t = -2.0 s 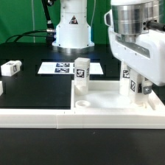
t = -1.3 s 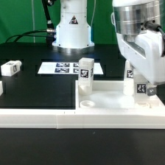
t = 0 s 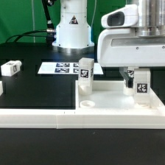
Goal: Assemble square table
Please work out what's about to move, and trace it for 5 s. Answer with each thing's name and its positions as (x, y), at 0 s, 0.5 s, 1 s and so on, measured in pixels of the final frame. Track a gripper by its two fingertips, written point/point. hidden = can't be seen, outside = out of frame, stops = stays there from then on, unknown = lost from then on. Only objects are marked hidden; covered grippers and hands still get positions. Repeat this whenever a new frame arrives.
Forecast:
white table leg: (142, 88) (144, 88) (143, 88) (142, 88) (141, 88) (141, 88) (141, 88) (141, 88) (142, 89) (144, 89) (146, 89)
gripper: (134, 87)/outside (139, 88)/(156, 89) (139, 88)/(151, 91) (143, 87)/(146, 90) (142, 86)/(149, 90) (135, 88)/(162, 90) (128, 86)/(162, 84) (135, 88)/(154, 87) (136, 88)/(149, 89) (145, 88)/(150, 92) (138, 87)/(161, 92)

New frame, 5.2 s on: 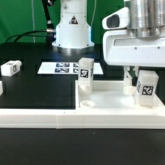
gripper: (138, 86)/outside (134, 85)/outside (131, 87)/(162, 83) (137, 85)/(153, 85) (133, 82)/(143, 86) (134, 82)/(139, 86) (140, 81)/(136, 85) (141, 78)/(152, 86) (134, 82)/(162, 87) (137, 84)/(156, 87) (143, 84)/(152, 88)

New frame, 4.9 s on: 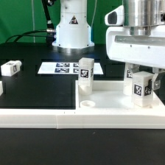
gripper: (141, 84)/(152, 87) (153, 87)/(151, 92) (150, 85)/(157, 92) (137, 86)/(162, 93) (130, 87)/(160, 90) (138, 87)/(151, 90) (140, 87)/(147, 91) (145, 86)/(146, 93) (138, 85)/(157, 92) (131, 86)/(164, 89) (132, 88)/(160, 90)

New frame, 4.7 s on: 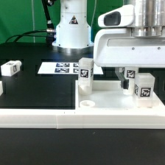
gripper: (129, 88)/(163, 89) (137, 88)/(153, 89) (135, 88)/(148, 91) (137, 86)/(140, 91) (141, 86)/(138, 91) (142, 86)/(137, 90) (141, 86)/(136, 91) (143, 84)/(134, 93) (143, 84)/(134, 93) (112, 61)/(111, 64) (102, 62)/(111, 63)

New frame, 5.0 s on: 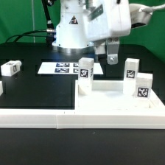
gripper: (102, 62)/(111, 63) (39, 52)/(56, 51) (33, 53)/(58, 53) outside/(14, 52) outside/(7, 53) (5, 62)/(25, 62) (10, 61)/(29, 60) (5, 61)/(24, 60) outside/(13, 61) outside/(18, 66) outside/(17, 66)

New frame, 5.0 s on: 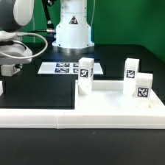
white table leg: (11, 68) (10, 68) (10, 68) (10, 68) (9, 67) (11, 52) (15, 45) (35, 31) (40, 32) (73, 42) (86, 44)
gripper: outside/(17, 66) (0, 67)/(19, 67) (5, 67)/(14, 67) (5, 67)/(14, 67) (5, 67)/(14, 67) (7, 51)/(16, 51) (8, 45)/(17, 44) (34, 28)/(46, 28) (35, 29)/(47, 29) (69, 40)/(82, 40) (80, 42)/(94, 42)

